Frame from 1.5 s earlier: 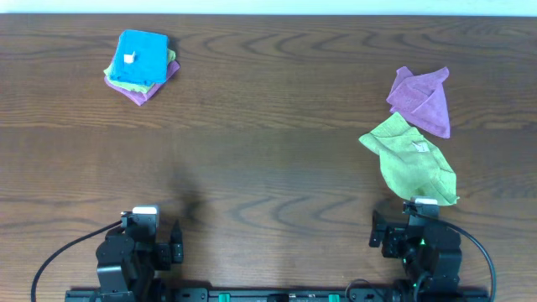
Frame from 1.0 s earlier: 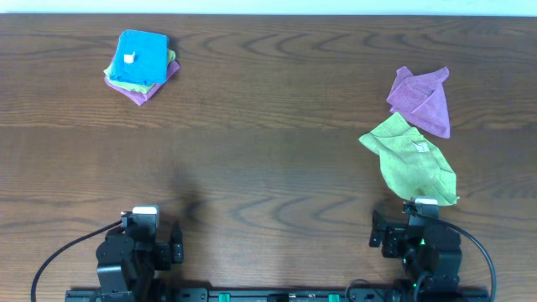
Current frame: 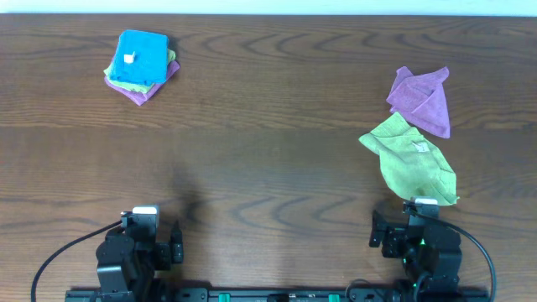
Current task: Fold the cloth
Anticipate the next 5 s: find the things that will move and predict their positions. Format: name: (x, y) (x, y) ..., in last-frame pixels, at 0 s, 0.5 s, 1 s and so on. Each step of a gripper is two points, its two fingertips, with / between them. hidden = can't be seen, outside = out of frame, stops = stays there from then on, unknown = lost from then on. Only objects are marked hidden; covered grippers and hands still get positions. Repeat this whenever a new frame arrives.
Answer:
green cloth: (411, 160) (411, 160) (411, 160) (411, 160) (396, 159) (329, 151) (305, 135) (300, 132) stops
robot's right gripper: (375, 213)/(417, 216) (390, 189)/(435, 197) (416, 127)/(461, 142) (402, 138)/(441, 151) (407, 160)/(407, 160) (331, 141)/(331, 141) (290, 119)/(317, 109) (290, 121)/(318, 112) (308, 109)/(328, 104) (304, 125)/(314, 122) (299, 115)/(306, 112)

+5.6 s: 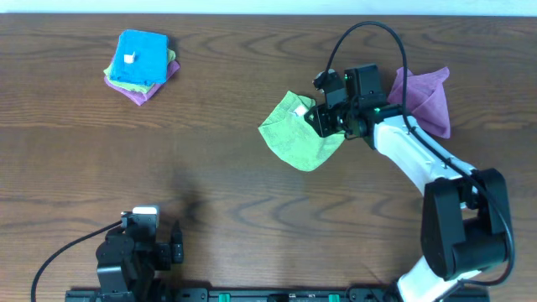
green cloth: (300, 132) (296, 133) (275, 146) (275, 146) (275, 146) (274, 146) (281, 149) (290, 152) stops
robot's right gripper: (306, 118)/(314, 115) (284, 127)/(284, 127) (242, 193)/(249, 186) (281, 139)/(307, 130) (302, 127)/(326, 118) (307, 133)/(307, 133) (335, 184)/(341, 183) (325, 170)/(354, 164) (324, 175)/(341, 173) (329, 189)/(329, 189) (322, 182)/(332, 181)

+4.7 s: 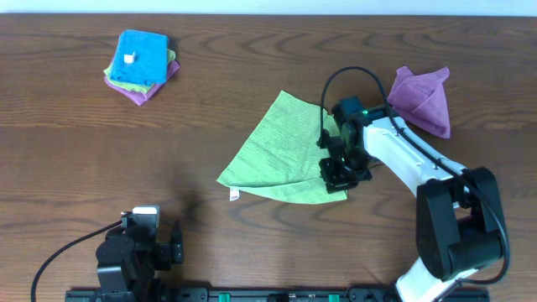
robot's left gripper: (135, 221)/(177, 223) (135, 221)/(177, 223) (135, 221)/(177, 223) (135, 221)/(177, 223) (135, 221)/(177, 223) (135, 221)/(177, 223) (135, 221)/(177, 223) (135, 221)/(177, 223) (135, 221)/(177, 223) (135, 221)/(177, 223) (140, 208)/(182, 212)
robot's right gripper: (329, 191)/(329, 191) (321, 177)/(332, 176) (330, 169)/(344, 167) (329, 174)/(344, 172) (329, 180)/(342, 179) (329, 179)/(329, 179) (329, 189)/(329, 189) (321, 229)/(335, 223) (310, 236)/(324, 228) (297, 213)/(312, 206) (307, 200)/(332, 195)

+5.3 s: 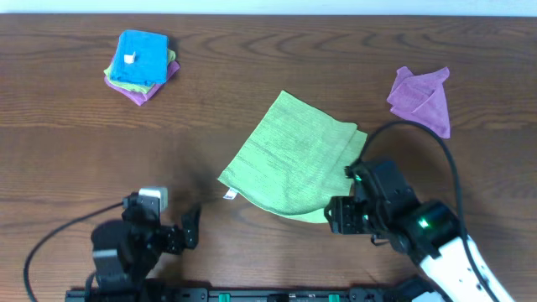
green cloth: (295, 159) (295, 159) (295, 159) (295, 159) (297, 159) (299, 160) (299, 161) (299, 160) (298, 159) (293, 144) (288, 129)
robot's left gripper: (160, 199)/(199, 206) (191, 173)/(220, 172) (206, 195)/(227, 172) (215, 183)/(232, 162) (239, 180)/(240, 179) (243, 177)/(243, 176) (243, 181)/(244, 180) (243, 181)/(244, 180) (244, 181)/(244, 180) (232, 153)/(233, 153) (232, 131)/(232, 130)
robot's right gripper: (325, 213)/(349, 213) (330, 215)/(354, 217) (329, 214)/(354, 216) (327, 214)/(353, 217) (325, 214)/(354, 218) (330, 223)/(354, 235) (326, 209)/(344, 229) (325, 210)/(337, 226) (320, 206)/(320, 206) (323, 164)/(323, 164) (329, 135)/(329, 135)

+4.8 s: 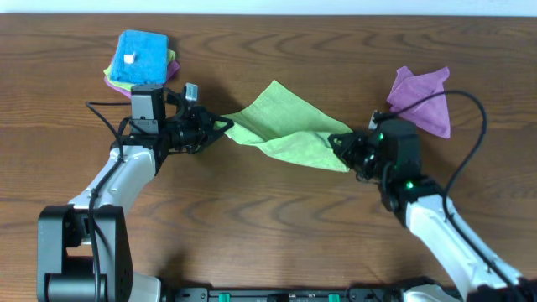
green cloth: (289, 128) (284, 132) (281, 100) (277, 68) (281, 84) (286, 112) (289, 124) (291, 124) (292, 117) stops
robot's left gripper: (232, 124)/(232, 123) (223, 141)/(223, 141) (227, 99)/(228, 98) (218, 50)/(218, 50) (228, 105)/(229, 104) (231, 146)/(231, 146) (241, 182)/(242, 182) (247, 154)/(248, 154) (239, 119)/(240, 119) (238, 109)/(239, 109) (240, 110)/(241, 110)
robot's right gripper: (330, 137)/(330, 137) (325, 144)/(325, 144) (322, 84)/(322, 84) (338, 33)/(338, 33) (340, 88)/(340, 88) (348, 134)/(348, 134) (349, 182)/(349, 182) (349, 149)/(349, 149) (353, 109)/(353, 109) (349, 101)/(349, 101) (346, 102)/(346, 102)

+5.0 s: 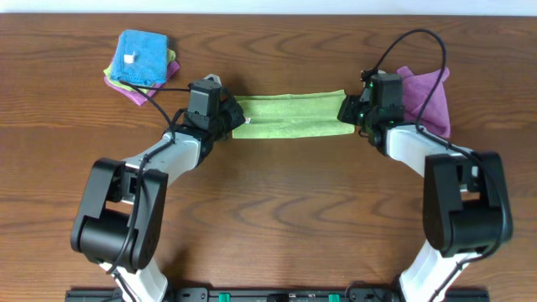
green cloth: (293, 115) (293, 115) (293, 115) (293, 115) (293, 115) (290, 114) (286, 112) (278, 111) (264, 111) (260, 112) (258, 112)
robot's left gripper: (240, 110)/(241, 110) (234, 114)/(241, 110) (213, 112)/(234, 98) (234, 93)/(235, 93) (248, 116)/(249, 116) (248, 118)/(248, 117) (247, 117)/(248, 117) (245, 113)/(245, 113) (245, 113)/(245, 113) (231, 101)/(232, 100) (220, 89)/(221, 89)
robot's right gripper: (346, 102)/(346, 102) (345, 100)/(349, 101) (339, 96)/(361, 103) (336, 97)/(367, 108) (335, 104)/(361, 122) (330, 100)/(351, 116) (328, 108)/(328, 108) (303, 99)/(303, 99) (266, 95)/(266, 95) (265, 99)/(265, 99) (253, 102)/(253, 102)

